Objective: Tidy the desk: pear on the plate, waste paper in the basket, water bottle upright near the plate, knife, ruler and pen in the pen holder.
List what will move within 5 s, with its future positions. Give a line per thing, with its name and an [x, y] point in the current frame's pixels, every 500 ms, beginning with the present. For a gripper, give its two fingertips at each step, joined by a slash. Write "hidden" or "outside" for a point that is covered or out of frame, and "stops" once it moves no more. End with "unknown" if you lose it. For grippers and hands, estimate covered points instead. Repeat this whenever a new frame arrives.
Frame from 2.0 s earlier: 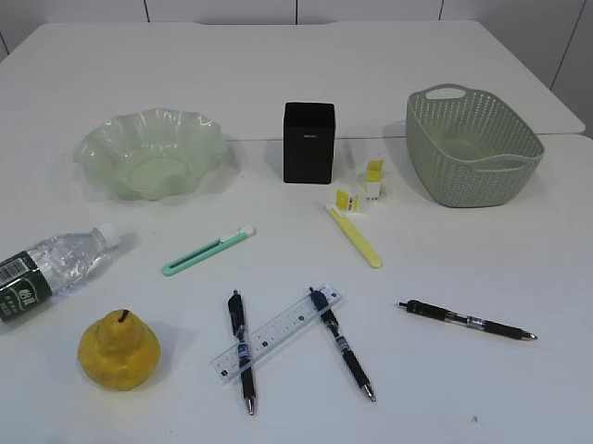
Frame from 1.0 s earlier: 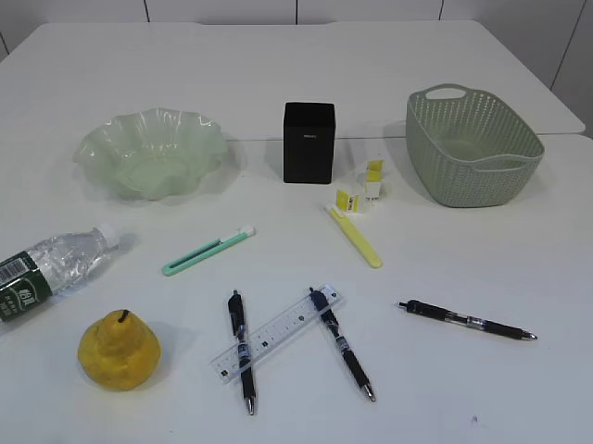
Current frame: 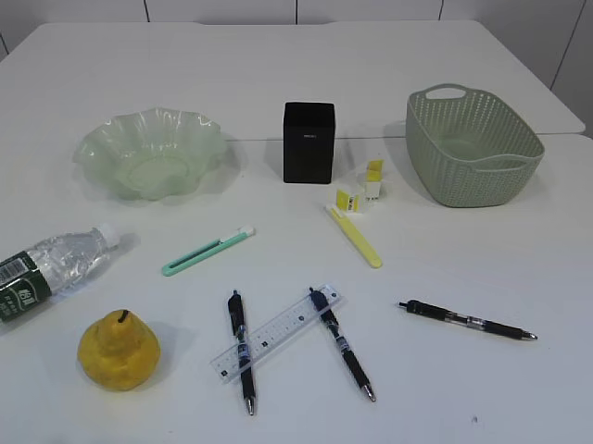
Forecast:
robot's left gripper: outside outside outside outside outside outside outside outside outside outside/[15, 241] [24, 266]/[62, 291]

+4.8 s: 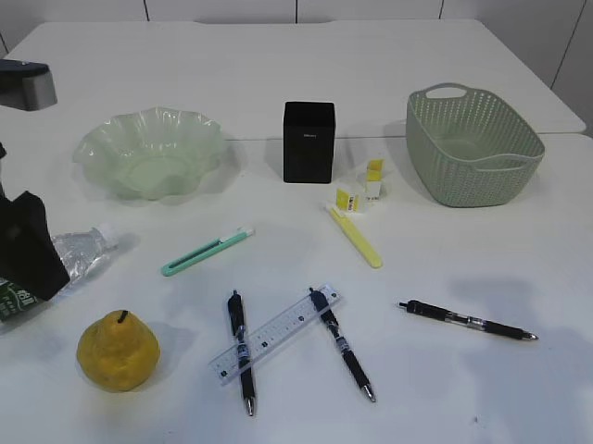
yellow pear: [119, 351] [119, 351] [119, 351] [119, 351] [119, 351] [119, 351] [117, 352] [115, 352] [114, 352] [114, 352] [127, 329]
robot's left gripper: [10, 263]/[48, 286] [52, 276]/[88, 304] [83, 285]/[116, 316] [88, 300]/[120, 331] [92, 316]/[123, 346] [99, 320]/[128, 348] [101, 322]/[126, 346] [102, 324]/[118, 340] [100, 326]/[116, 342] [98, 327]/[114, 343] [104, 317]/[119, 332]

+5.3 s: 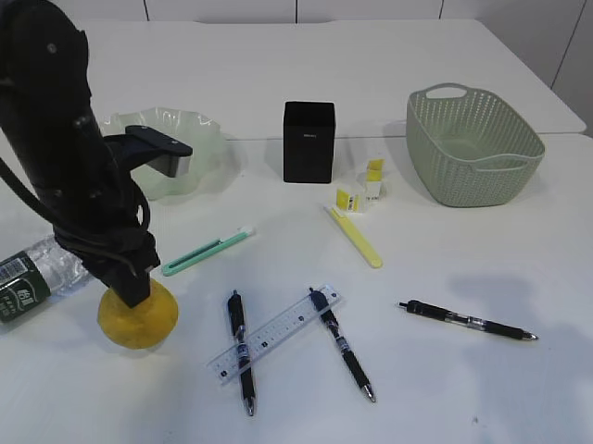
yellow pear: [137, 311] [139, 259] [126, 192] [107, 157] [87, 132] [107, 107] [119, 122] [128, 139] [138, 156] [141, 163] [142, 165]
robot's left gripper: [120, 281]/[136, 295] [119, 235]/[136, 248] [111, 164]/[130, 177] [76, 96]/[99, 108] [44, 91]/[69, 99] [86, 80]/[109, 85] [116, 83]/[137, 87] [109, 106]/[129, 108] [124, 137]/[143, 139] [126, 145]/[145, 146] [129, 147]/[147, 149]

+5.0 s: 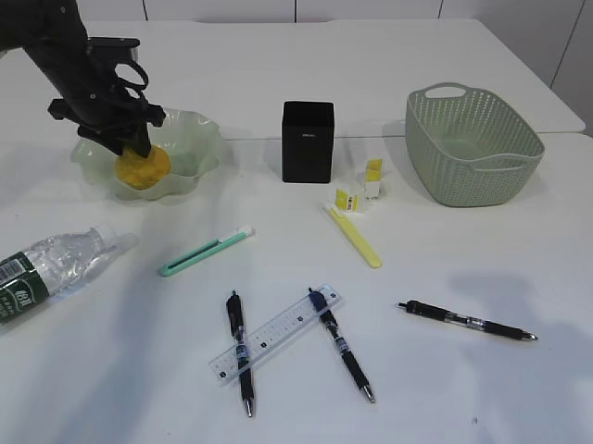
robot's left gripper: [129, 147]/[147, 148] [129, 144]/[149, 145] [129, 144]/[149, 145] [121, 129]/[145, 131] [91, 61]/[117, 64] outside outside outside outside outside outside
robot's right gripper: outside outside outside outside outside outside outside [590, 273]/outside [572, 252]/outside [561, 262]/outside [562, 256]/outside

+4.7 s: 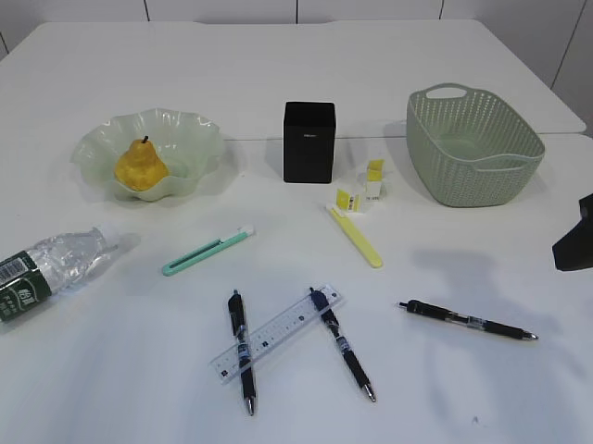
robot's right gripper: [560, 262]/outside [563, 256]/outside [556, 240]/outside [530, 188]/[567, 193] [518, 175]/[555, 177] [435, 154]/[468, 151] [404, 140]/[434, 138] [383, 158]/[412, 158] [369, 148]/[399, 151] [364, 150]/[396, 153] [355, 137]/[386, 142]

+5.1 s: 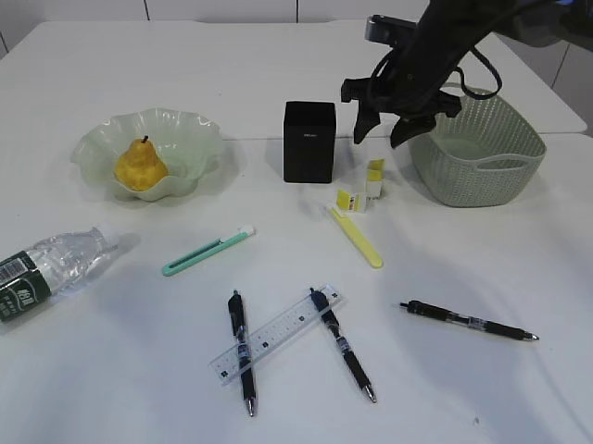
yellow and white waste paper: [361, 188] [361, 188] [361, 188] [361, 188] [361, 188] [361, 188] [361, 188] [361, 188] [364, 197] [370, 195] [372, 196]
robot's right gripper: [357, 138]/[388, 141] [359, 141]/[389, 143] [358, 160]/[388, 162] [351, 183]/[380, 184] [357, 182]/[386, 182] [357, 185]/[387, 184] [357, 192]/[386, 192] [356, 190]/[383, 189] [365, 190]/[373, 189] [371, 192]/[371, 192] [373, 195]/[373, 195]

